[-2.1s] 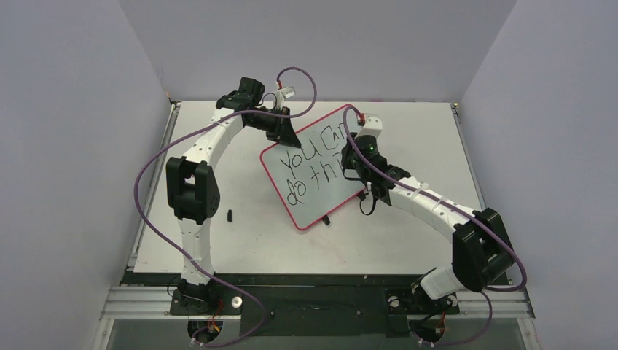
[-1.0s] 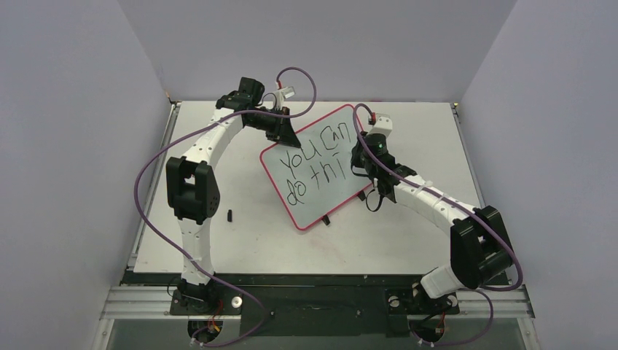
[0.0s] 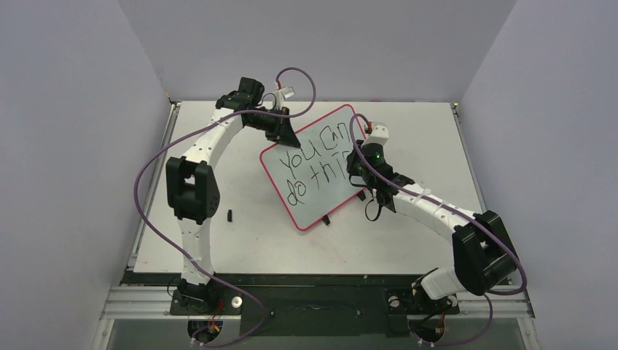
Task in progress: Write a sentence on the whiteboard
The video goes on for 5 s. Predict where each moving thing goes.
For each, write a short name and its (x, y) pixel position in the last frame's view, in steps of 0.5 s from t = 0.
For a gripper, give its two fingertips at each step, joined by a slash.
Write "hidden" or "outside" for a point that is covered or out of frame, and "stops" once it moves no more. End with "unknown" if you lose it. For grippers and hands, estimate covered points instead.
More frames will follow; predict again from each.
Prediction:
robot's left gripper: (299, 146)/(300, 146) (299, 146)/(300, 146) (299, 146)/(300, 146) (299, 146)/(300, 146) (296, 146)/(298, 146) (292, 148)/(297, 149) (289, 146)/(298, 148) (284, 137)/(296, 139) (229, 129)/(247, 129) (208, 192)/(225, 189) (218, 219)/(232, 217)
robot's right gripper: (349, 157)/(351, 158) (356, 158)/(359, 159) (359, 165)/(361, 166) (354, 165)/(357, 165) (366, 161)/(369, 162) (368, 166)/(371, 166) stops

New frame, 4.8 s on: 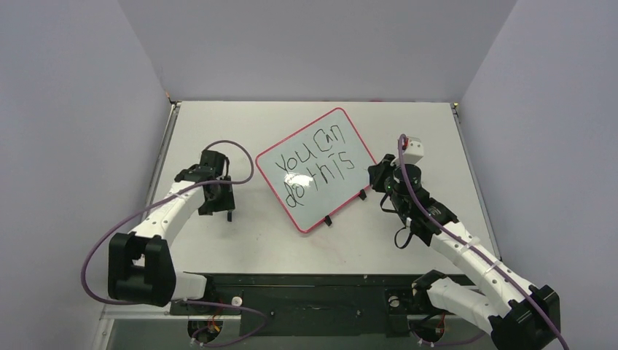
white marker pen: hidden hidden hidden hidden (354, 155) (341, 159) (329, 165) (316, 171) stops
black marker cap: (230, 216) (230, 216) (230, 216) (223, 201) hidden hidden hidden (295, 182) stops
robot's left gripper: (213, 213)/(229, 210) (223, 221)/(235, 219) (229, 217)/(232, 216) (222, 204)/(224, 203) (224, 170)/(227, 170) (274, 173)/(276, 175) (295, 182)/(295, 185) stops
robot's right gripper: (371, 168)/(374, 168) (373, 169)/(376, 169) (375, 168)/(378, 169) (375, 169)/(377, 169) (358, 152)/(361, 152) (334, 158)/(336, 158) (313, 169)/(315, 168) stops

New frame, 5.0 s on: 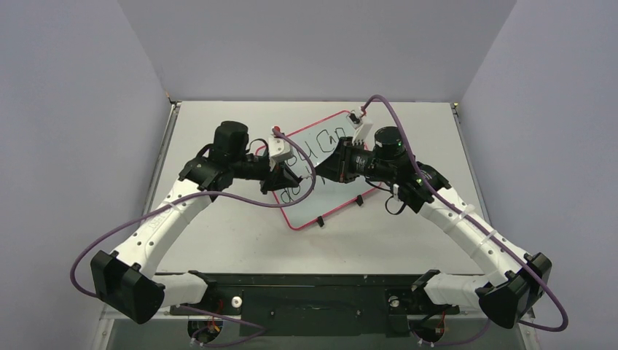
white marker pen: (318, 172) (316, 173) (313, 174) hidden hidden (317, 176) (317, 172) (300, 165) (267, 154) (237, 178) (239, 208)
black marker cap: (298, 180) (300, 181) (302, 181) hidden hidden (309, 184) (310, 180) (294, 175) (265, 168) (241, 195) (242, 222)
robot's left gripper: (299, 181)/(299, 183) (302, 187)/(302, 189) (303, 188)/(303, 190) (306, 181)/(307, 184) (308, 161)/(315, 182) (307, 167)/(314, 186) (317, 169)/(321, 179) (320, 174)/(321, 176) (276, 160)/(278, 162) (238, 193)/(241, 192) (239, 217)/(242, 216)
robot's right gripper: (314, 170)/(316, 170) (307, 176)/(309, 176) (307, 178)/(309, 177) (309, 171)/(311, 170) (313, 176)/(316, 176) (318, 168)/(321, 168) (318, 167)/(321, 167) (313, 164)/(333, 165) (333, 142)/(362, 142) (340, 149)/(370, 149) (341, 156)/(371, 155)

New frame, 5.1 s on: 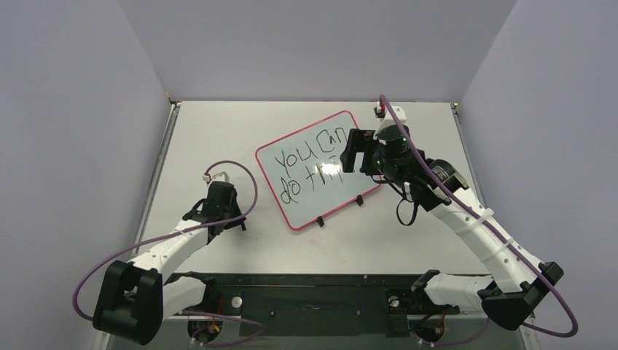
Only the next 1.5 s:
black marker cap: (242, 225) (255, 220) stops
robot's left gripper: (240, 217)/(242, 217) (234, 216)/(246, 211) (221, 184)/(237, 180) (210, 163)/(238, 161)
robot's right gripper: (342, 157)/(371, 156) (342, 156)/(372, 155) (348, 155)/(379, 153) (355, 160)/(385, 159)

